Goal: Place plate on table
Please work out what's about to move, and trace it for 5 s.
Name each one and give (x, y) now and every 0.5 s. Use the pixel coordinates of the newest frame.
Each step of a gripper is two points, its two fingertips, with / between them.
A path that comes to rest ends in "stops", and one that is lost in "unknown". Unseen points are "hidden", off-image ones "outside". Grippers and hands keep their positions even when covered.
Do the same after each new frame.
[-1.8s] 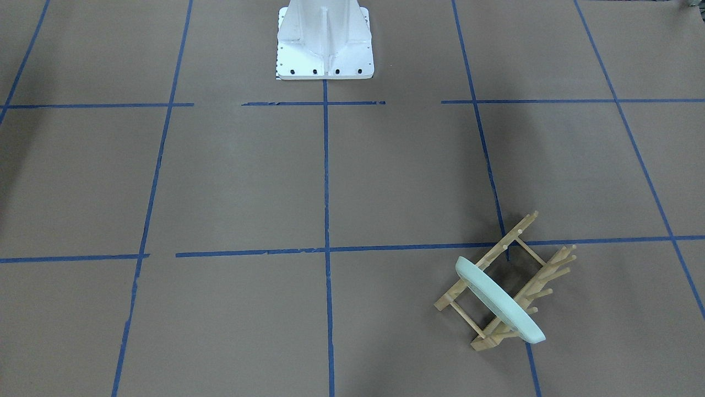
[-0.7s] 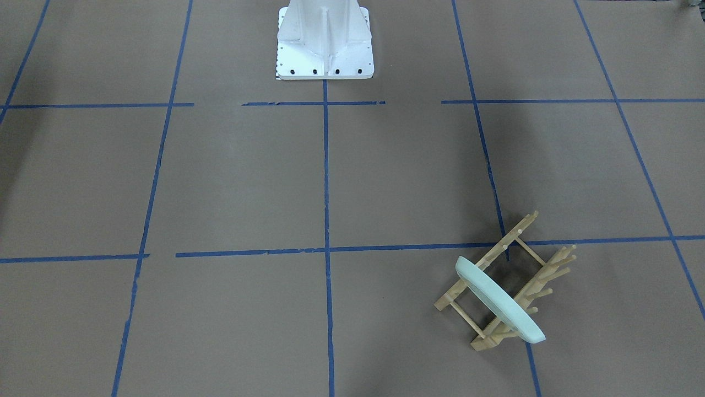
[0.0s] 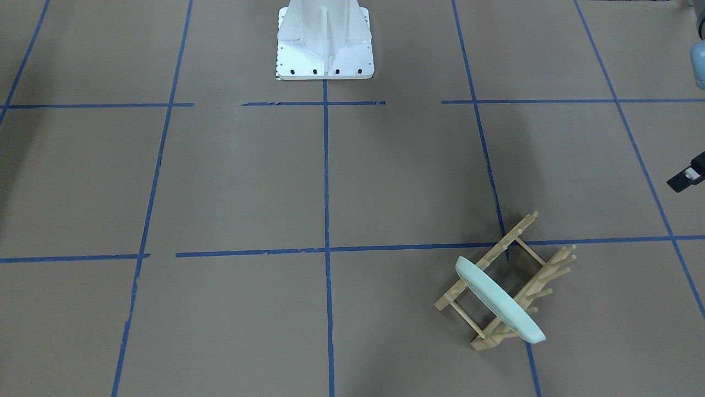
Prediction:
pale green plate: (500, 300) (500, 300) (500, 300) (500, 300) (500, 300) (500, 300) (501, 301) (483, 274) (410, 203) (407, 167) (407, 151)
robot's left gripper: (691, 181)/(674, 186) (584, 243)/(585, 255) (538, 271)/(542, 284) (528, 286)/(528, 300) (518, 299)/(517, 313) (513, 310)/(512, 316) (508, 311)/(508, 311) (488, 273)/(488, 273) (393, 208)/(392, 208) (378, 175)/(377, 176) (375, 166)/(374, 167)

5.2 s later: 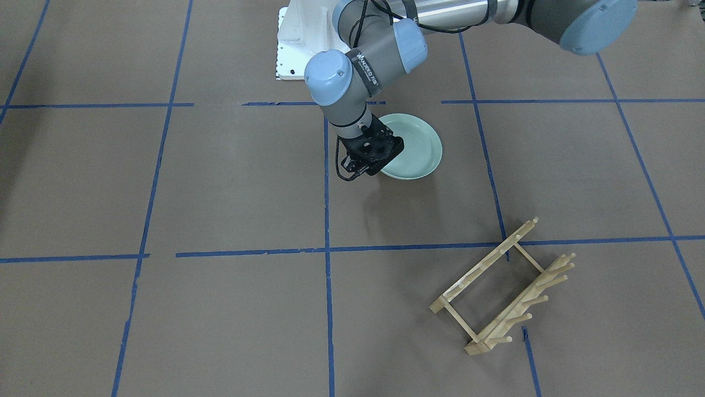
robot's left gripper: (373, 166)/(372, 167) (376, 167)/(364, 176) (461, 202)/(422, 223) (626, 206)/(576, 215) outside outside outside outside outside outside outside

